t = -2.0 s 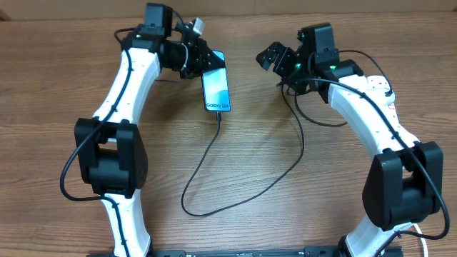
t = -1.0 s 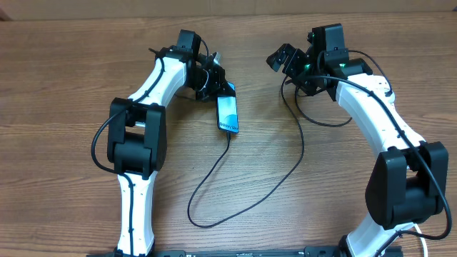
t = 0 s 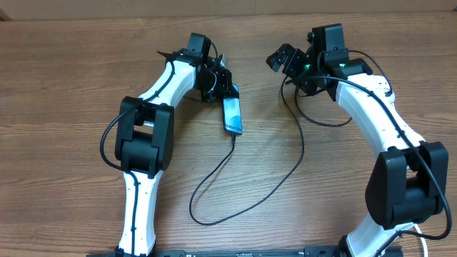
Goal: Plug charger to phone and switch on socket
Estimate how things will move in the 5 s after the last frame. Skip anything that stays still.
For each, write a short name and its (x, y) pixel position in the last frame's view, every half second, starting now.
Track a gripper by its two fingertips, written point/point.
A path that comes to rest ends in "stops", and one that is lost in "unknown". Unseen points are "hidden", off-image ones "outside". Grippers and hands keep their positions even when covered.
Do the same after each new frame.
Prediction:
robot's left gripper: (237, 95)/(237, 95) (234, 96)/(236, 95) (233, 96)/(238, 94) (232, 97)/(240, 93) (229, 98)/(244, 91) (226, 99)/(247, 89) (221, 100)/(245, 90) (218, 102)/(243, 91) (209, 108)/(237, 100) (201, 114)/(230, 108) (172, 90)/(207, 87)

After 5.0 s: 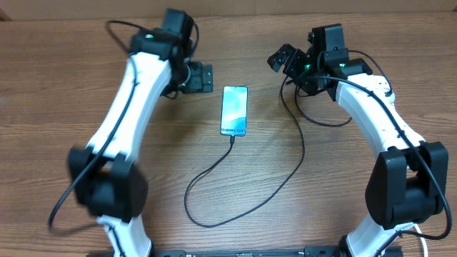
robot's left gripper: (172, 90)/(207, 87) (161, 79)/(200, 75) stops
robot's right gripper: (271, 61)/(296, 78) (271, 61)/(296, 78) (295, 67)/(320, 86) (373, 61)/(395, 85) (392, 69)/(417, 91) (381, 86)/(406, 106) (377, 84)/(401, 103) (373, 87)/(395, 105) (371, 86)/(394, 104) stops

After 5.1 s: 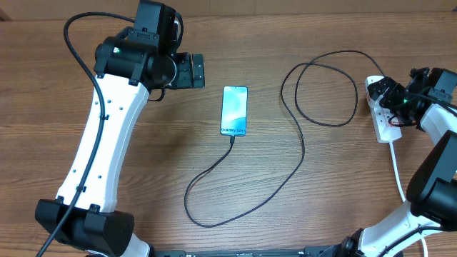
robot's right gripper: (369, 88)/(391, 105) (369, 86)/(390, 103) (368, 86)/(389, 103) (369, 86)/(391, 103) (370, 89)/(393, 107) (370, 89)/(393, 106) (368, 88)/(390, 105) (366, 88)/(388, 105) (367, 89)/(387, 107) (376, 96)/(398, 118) (393, 97)/(416, 123)

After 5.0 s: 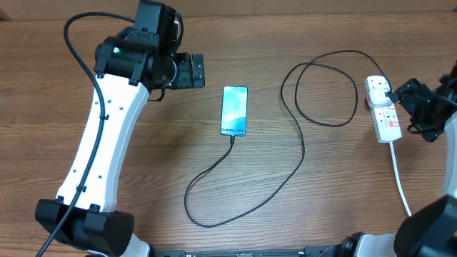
robot's left gripper: (160, 79)/(199, 75) (160, 79)/(199, 75) (160, 79)/(199, 75) (160, 79)/(199, 75) (160, 79)/(199, 75) (161, 68)/(201, 65) (160, 56)/(201, 55) (151, 93)/(189, 94) (123, 117)/(163, 115) (110, 133)/(153, 131) (113, 141)/(155, 139)
robot's right gripper: (393, 97)/(416, 123) (405, 97)/(431, 127) stops

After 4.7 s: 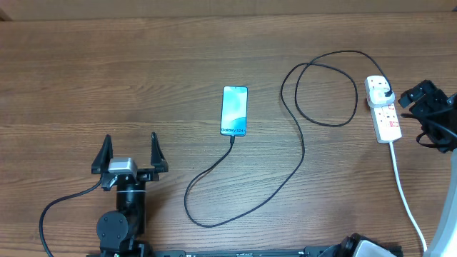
robot's left gripper: (111, 136)/(153, 133) (115, 144)/(156, 142) (115, 151)/(155, 149) (121, 151)/(160, 151) stops
robot's right gripper: (405, 96)/(432, 127) (405, 96)/(432, 127) (405, 96)/(432, 127) (405, 96)/(432, 127) (405, 96)/(432, 127) (405, 96)/(432, 127) (405, 96)/(432, 127) (405, 96)/(432, 127) (409, 90)/(436, 121) (377, 78)/(405, 100) (350, 99)/(380, 112)

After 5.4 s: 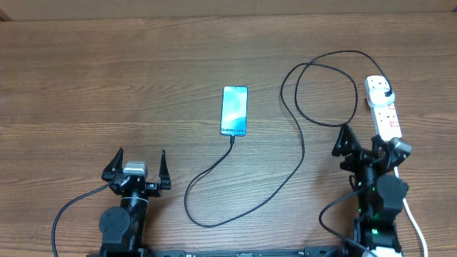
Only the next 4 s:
robot's right gripper: (346, 127)/(374, 137) (340, 145)/(368, 157) (333, 146)/(366, 152) (336, 142)/(371, 147) (336, 141)/(373, 144) stops

